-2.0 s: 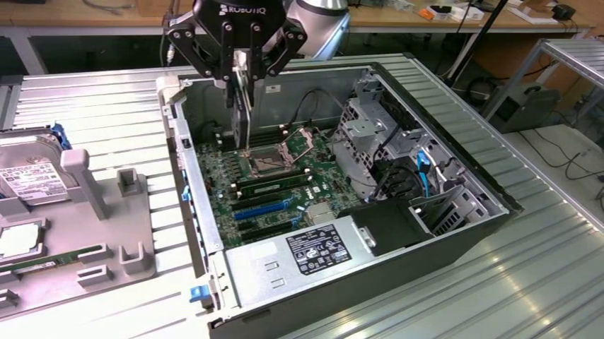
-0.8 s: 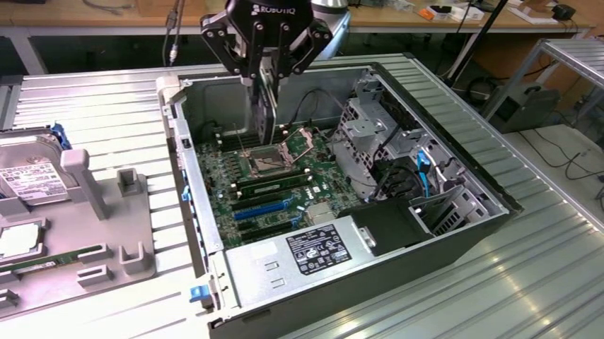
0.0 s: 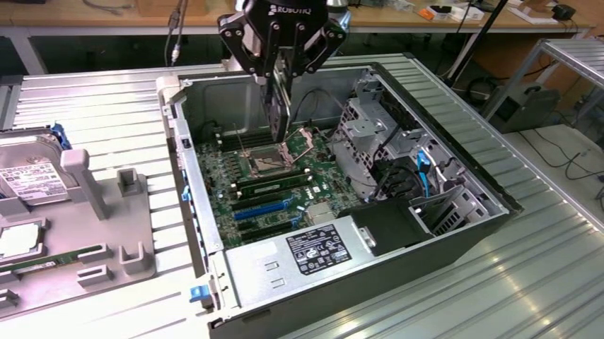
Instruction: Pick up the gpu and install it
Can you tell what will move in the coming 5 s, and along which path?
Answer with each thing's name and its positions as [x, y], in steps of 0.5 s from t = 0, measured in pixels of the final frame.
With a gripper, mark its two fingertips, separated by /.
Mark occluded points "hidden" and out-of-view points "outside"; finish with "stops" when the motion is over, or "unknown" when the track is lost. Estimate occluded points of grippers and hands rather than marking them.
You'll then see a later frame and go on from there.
graphics card: [277, 92] [286, 91] [296, 90] [307, 88] [318, 87] stops
gripper: [283, 95]/[270, 96] [290, 94]/[277, 95] [304, 93]/[291, 93] [319, 91]/[306, 92] [329, 90]/[317, 91] stops

